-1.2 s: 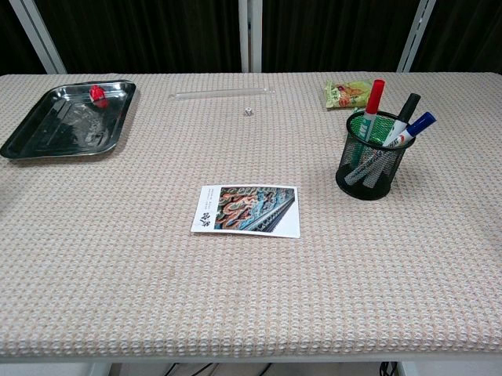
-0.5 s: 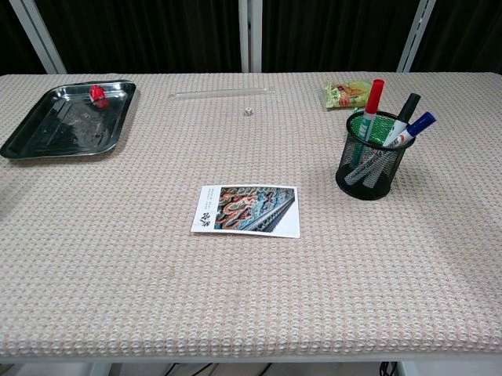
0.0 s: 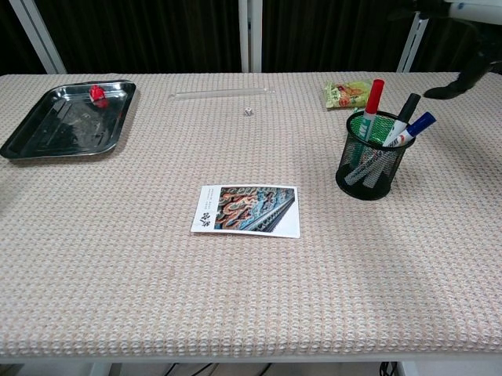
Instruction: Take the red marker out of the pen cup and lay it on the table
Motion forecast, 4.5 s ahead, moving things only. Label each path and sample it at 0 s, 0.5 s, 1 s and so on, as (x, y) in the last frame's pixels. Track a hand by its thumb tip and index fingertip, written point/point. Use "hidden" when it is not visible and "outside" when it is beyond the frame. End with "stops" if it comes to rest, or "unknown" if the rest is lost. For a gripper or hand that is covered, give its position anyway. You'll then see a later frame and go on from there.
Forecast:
red-capped marker: (366, 125) (366, 125) (366, 125) (366, 125) (365, 120) (373, 97) (408, 58) (467, 65) (487, 119) (452, 164)
black-capped marker: (391, 140) (391, 140) (391, 140) (391, 140) (388, 139) (382, 135) stops
blue-capped marker: (390, 149) (390, 149) (390, 149) (390, 149) (389, 147) (385, 143) stops
five-fingered robot hand: (426, 94)/(390, 19) (380, 105)/(354, 70) (380, 109)/(365, 85) (376, 109)/(366, 92) (375, 105)/(368, 92) (386, 81)/(379, 67) (429, 38)/(420, 25) (472, 17)/(461, 5) (500, 128)/(490, 116) outside

